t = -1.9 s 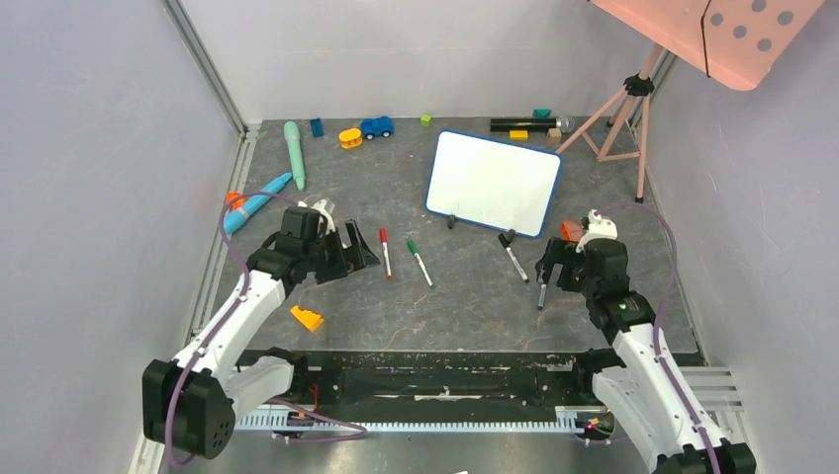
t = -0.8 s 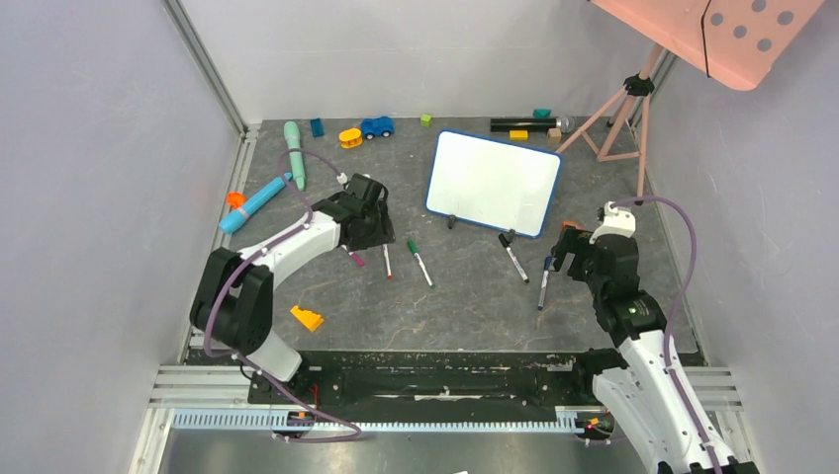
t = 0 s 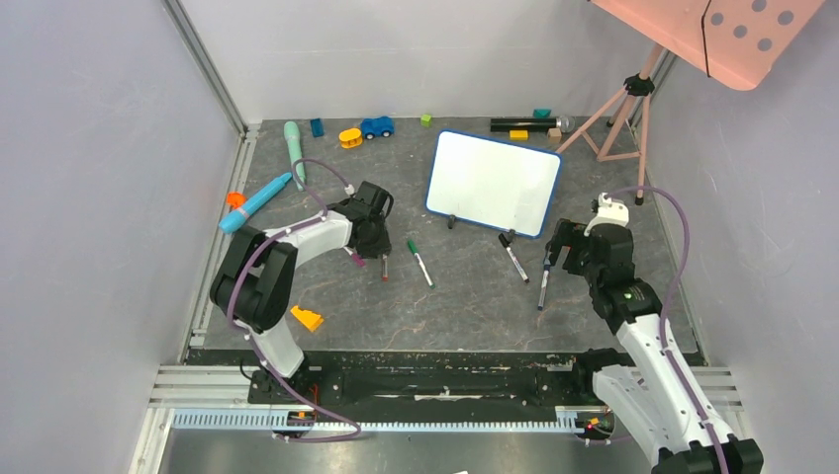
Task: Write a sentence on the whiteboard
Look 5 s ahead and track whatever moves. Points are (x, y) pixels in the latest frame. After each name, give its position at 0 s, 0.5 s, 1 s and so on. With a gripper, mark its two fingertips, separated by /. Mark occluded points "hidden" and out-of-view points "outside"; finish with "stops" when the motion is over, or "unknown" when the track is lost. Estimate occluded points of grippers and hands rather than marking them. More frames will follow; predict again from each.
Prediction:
red marker: (384, 257) (399, 233) (411, 208) (417, 200) (427, 207) (477, 239) (497, 288) (503, 294) stops
red marker cap: hidden (397, 195) (401, 184) (405, 180) (414, 189) (465, 222) hidden (505, 271) stops
robot's left gripper: (377, 256)/(387, 253) (391, 244)/(391, 244) (412, 205)/(412, 205) (420, 202)/(420, 202) (415, 219)/(418, 197) (405, 220)/(420, 199) (408, 209)/(430, 198) (411, 180)/(434, 173) (424, 176)/(441, 173) (433, 174)/(443, 172) (434, 177)/(439, 176)
robot's right gripper: (548, 244)/(586, 251) (508, 244)/(540, 244) (430, 237)/(452, 230) (424, 222)/(439, 219) (437, 226)/(437, 226) (482, 255)/(483, 254) (482, 302)/(506, 299) (528, 225)/(563, 231) (534, 201)/(561, 208) (531, 200)/(549, 204) (529, 201)/(540, 204)

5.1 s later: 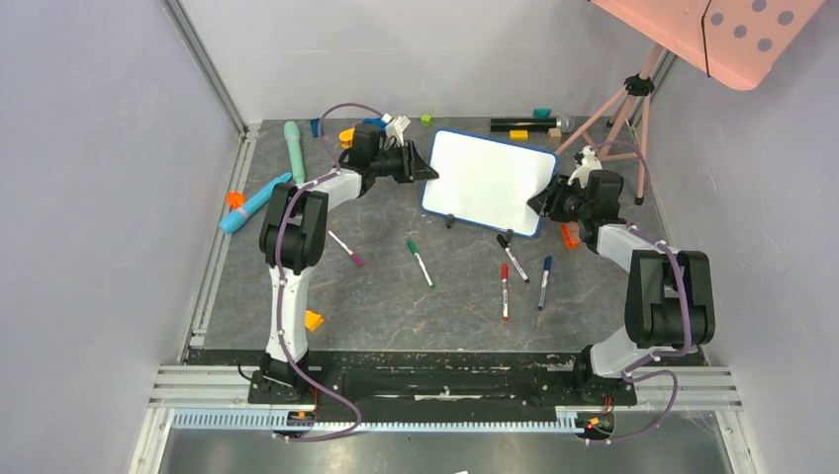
blue-framed whiteboard: (489, 183) (475, 191) (458, 204) (450, 217) stops
red marker: (505, 293) (505, 294) (505, 296) (505, 306) (505, 309) (505, 309) (505, 309) (505, 309) (501, 308) (472, 300) (437, 287)
red marker cap: (505, 271) (505, 271) (503, 274) (503, 283) (503, 285) (503, 285) (503, 285) (503, 285) hidden (447, 271) (425, 261)
black marker: (513, 258) (508, 260) (505, 264) (502, 273) (501, 275) (501, 275) (501, 275) (501, 275) (501, 275) hidden hidden
robot's left gripper: (434, 177)/(439, 177) (418, 192)/(423, 192) (403, 213)/(409, 213) (393, 225)/(401, 227) (382, 233)/(403, 235) (357, 230)/(387, 232) (334, 242)/(366, 233) (341, 247)/(371, 235) (352, 258)/(380, 250) (380, 266)/(400, 255) (403, 251)/(416, 240)
robot's right gripper: (528, 201)/(539, 204) (516, 205)/(527, 206) (505, 212)/(515, 212) (496, 230)/(507, 228) (485, 235)/(510, 233) (501, 226)/(533, 227) (501, 265)/(531, 264) (493, 296)/(518, 295) (501, 312)/(506, 312) (484, 305)/(484, 305) (433, 285)/(433, 285)

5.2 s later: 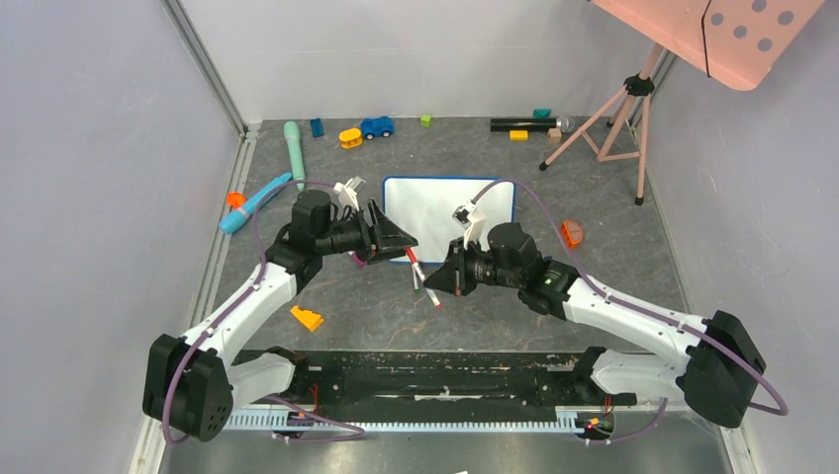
red marker: (425, 282) (419, 280) (422, 257) (424, 234) (425, 223) (426, 225) (426, 227) (438, 236) (450, 245) (469, 245) (482, 252)
red marker cap: (412, 255) (405, 255) (404, 236) (403, 217) (402, 208) (403, 210) (404, 211) (389, 207) (372, 202) (341, 251) (334, 282)
robot's left gripper: (405, 251)/(416, 242) (411, 250)/(411, 250) (410, 226)/(410, 225) (406, 200)/(406, 199) (407, 200)/(407, 199) (408, 203)/(408, 202) (408, 203)/(408, 203) (412, 202)/(412, 202) (391, 200)/(391, 200) (344, 241)/(344, 240) (332, 282)/(333, 282)
robot's right gripper: (425, 282)/(426, 282) (419, 280)/(419, 280) (410, 263)/(426, 258) (419, 223)/(422, 228) (418, 221)/(419, 224) (420, 220)/(421, 222) (419, 219)/(421, 222) (420, 222)/(421, 223) (441, 244)/(441, 245) (467, 248)/(468, 248) (478, 247)/(480, 246)

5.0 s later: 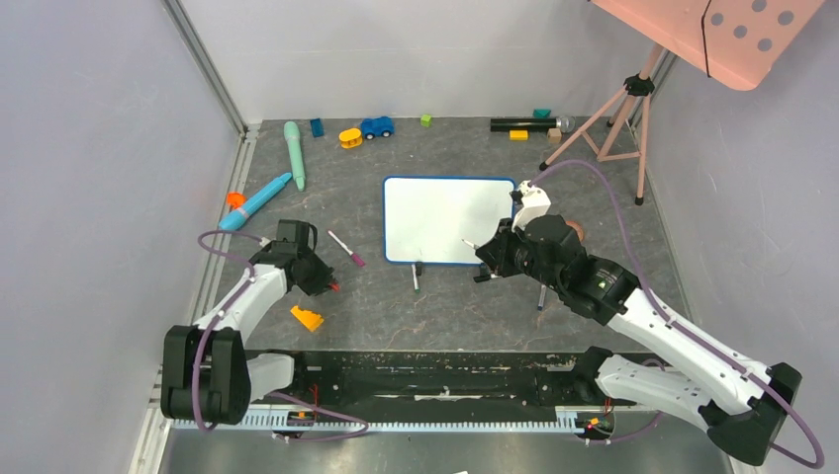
red marker: (484, 253) (494, 266) (517, 256) (522, 240) (532, 257) (540, 276) (543, 272) (537, 266) (530, 260) (513, 245) (506, 235)
robot's left gripper: (332, 284)/(333, 283) (321, 278)/(344, 256) (339, 274)/(363, 253) (355, 242)/(377, 222) (361, 230)/(382, 211) (356, 223)/(379, 205) (343, 228)/(367, 213) (356, 226)/(379, 214) (360, 219)/(382, 212) (358, 216)/(379, 214) (369, 212)/(383, 210)
robot's right gripper: (480, 250)/(482, 250) (487, 263)/(489, 262) (509, 261)/(511, 261) (520, 265)/(522, 265) (522, 271)/(525, 271) (525, 272)/(528, 271) (534, 266)/(536, 265) (527, 264)/(529, 263) (521, 257)/(523, 256) (503, 238)/(505, 237) (498, 230)/(501, 229)

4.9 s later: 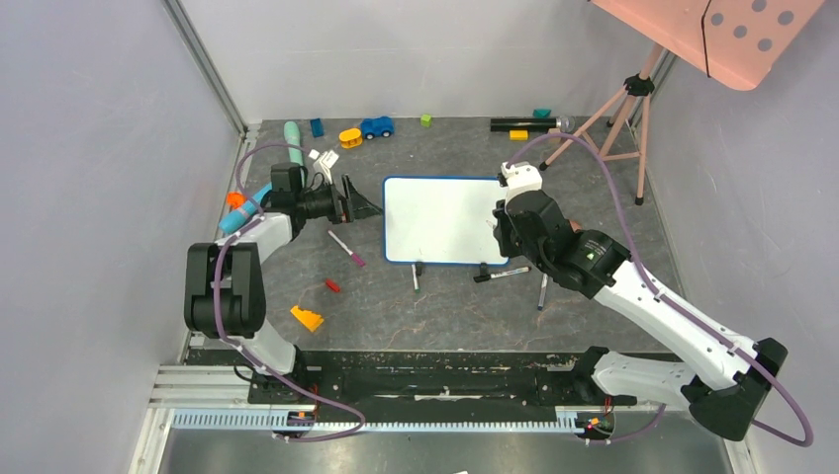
red marker: (506, 236) (505, 233) (502, 232) (501, 232) (502, 232) (503, 232) (504, 231) (502, 227) (494, 219) stops
robot's left gripper: (368, 213)/(382, 212) (375, 210)/(384, 209) (386, 216)/(393, 214) (391, 223)/(397, 222) (398, 237)/(403, 236) (399, 239)/(406, 239) (396, 239)/(408, 239) (393, 234)/(407, 234) (379, 228)/(395, 229) (357, 230)/(378, 232) (345, 223)/(367, 221)
robot's right gripper: (498, 230)/(500, 230) (496, 228)/(499, 228) (494, 225)/(497, 225) (492, 227)/(494, 226) (494, 226)/(496, 226) (495, 226)/(497, 225) (497, 226)/(499, 225) (495, 221)/(497, 220) (488, 212)/(490, 212) stops

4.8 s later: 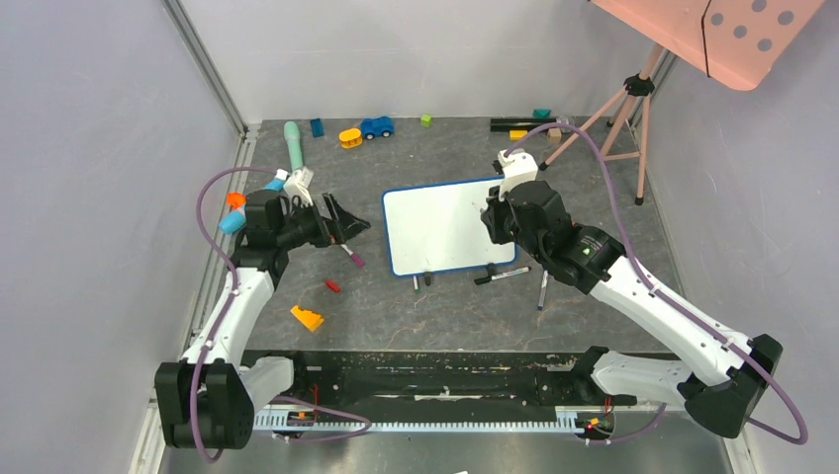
red marker: (493, 219) (494, 217) (485, 217) (480, 213) (475, 210) (472, 210) (469, 210) (469, 212) (458, 216) (444, 213) (440, 212)
robot's left gripper: (346, 227)/(368, 224) (343, 216)/(363, 215) (358, 218)/(376, 217) (373, 231)/(385, 226) (381, 224)/(387, 221) (377, 218)/(380, 221) (382, 221)/(384, 225) (393, 231)/(393, 233) (393, 231)/(394, 233) (397, 233)/(397, 235) (399, 236)/(399, 236)
robot's right gripper: (486, 214)/(488, 213) (488, 213)/(490, 212) (479, 213)/(481, 212) (472, 207)/(475, 207) (470, 203)/(473, 203) (467, 205)/(469, 205) (463, 204)/(465, 204) (464, 208)/(466, 207) (455, 213)/(457, 212) (437, 209)/(439, 209) (431, 209)/(433, 208)

